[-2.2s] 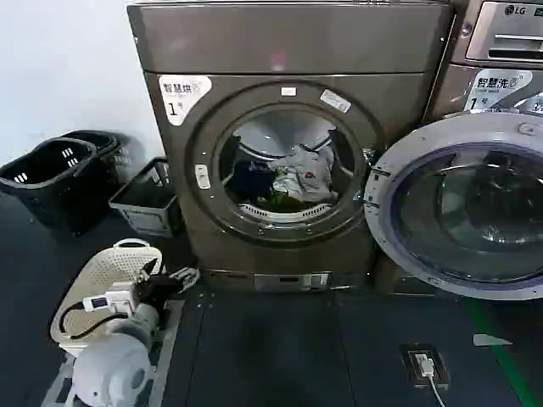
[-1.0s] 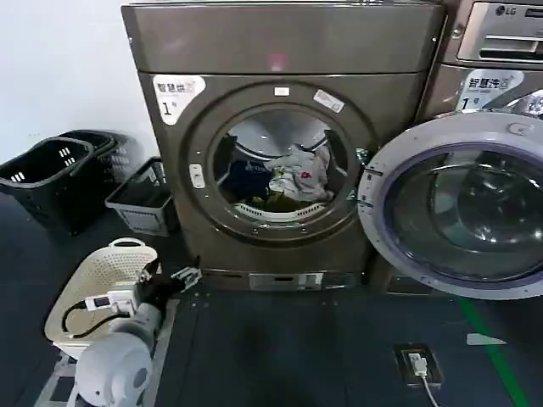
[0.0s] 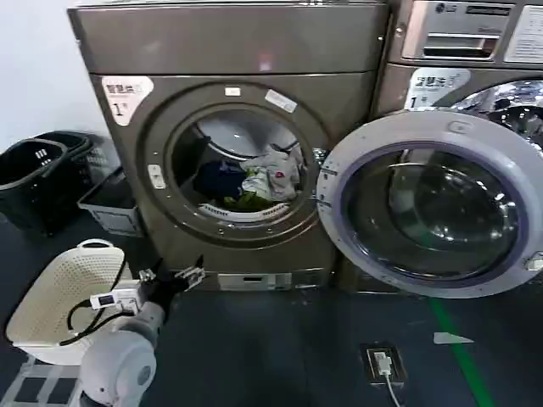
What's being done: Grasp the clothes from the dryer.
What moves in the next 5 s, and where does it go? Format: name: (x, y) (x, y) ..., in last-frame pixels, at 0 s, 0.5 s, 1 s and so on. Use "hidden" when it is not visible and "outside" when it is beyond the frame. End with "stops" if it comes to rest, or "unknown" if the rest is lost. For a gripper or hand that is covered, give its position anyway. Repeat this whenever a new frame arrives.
yellow-green garment: (245, 203) (235, 203) (229, 203) (230, 206) (229, 213) (227, 219) (224, 227) (222, 236) (220, 242) (220, 246) (220, 250)
grey garment with red print: (271, 174) (262, 175) (257, 176) (257, 177) (257, 181) (256, 185) (255, 191) (254, 197) (253, 203) (251, 208) (250, 212)
robot's left gripper: (188, 244) (189, 245) (190, 245) (192, 243) (195, 239) (196, 239) (196, 239) (197, 239) (198, 239) (201, 238) (211, 232)

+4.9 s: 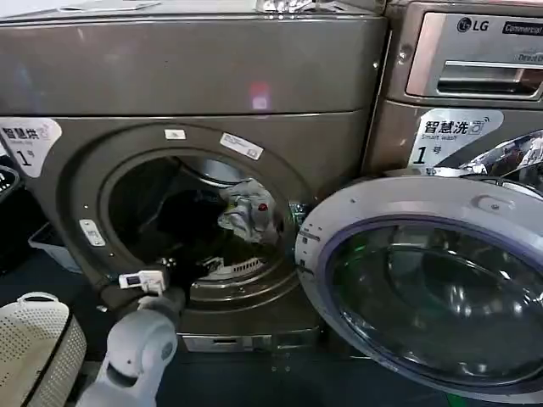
robot's left gripper: (209, 234) (220, 218) (231, 201) (238, 180) (240, 170) (241, 168) (252, 167) (262, 182) (262, 205) (251, 225) (240, 230)

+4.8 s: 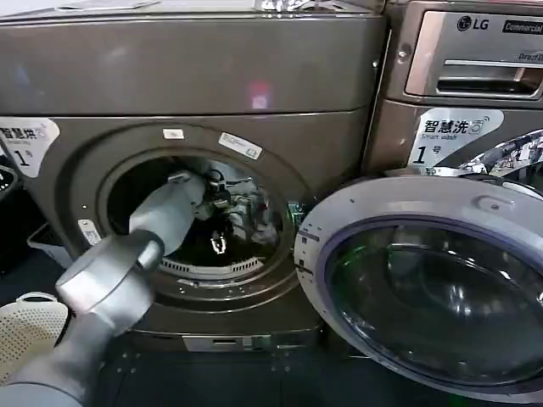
yellow-green garment: (220, 250) (220, 250) (220, 250) (220, 250) (220, 250) (220, 250) (220, 250) (225, 248) (237, 237) (239, 220) (240, 208)
grey garment with red print: (250, 212) (250, 212) (250, 212) (250, 212) (250, 212) (250, 212) (250, 213) (252, 213) (256, 214) (262, 218) (262, 220)
robot's left gripper: (243, 229) (232, 232) (225, 239) (225, 245) (222, 253) (221, 253) (223, 250) (235, 233) (252, 211) (256, 180) (252, 156)

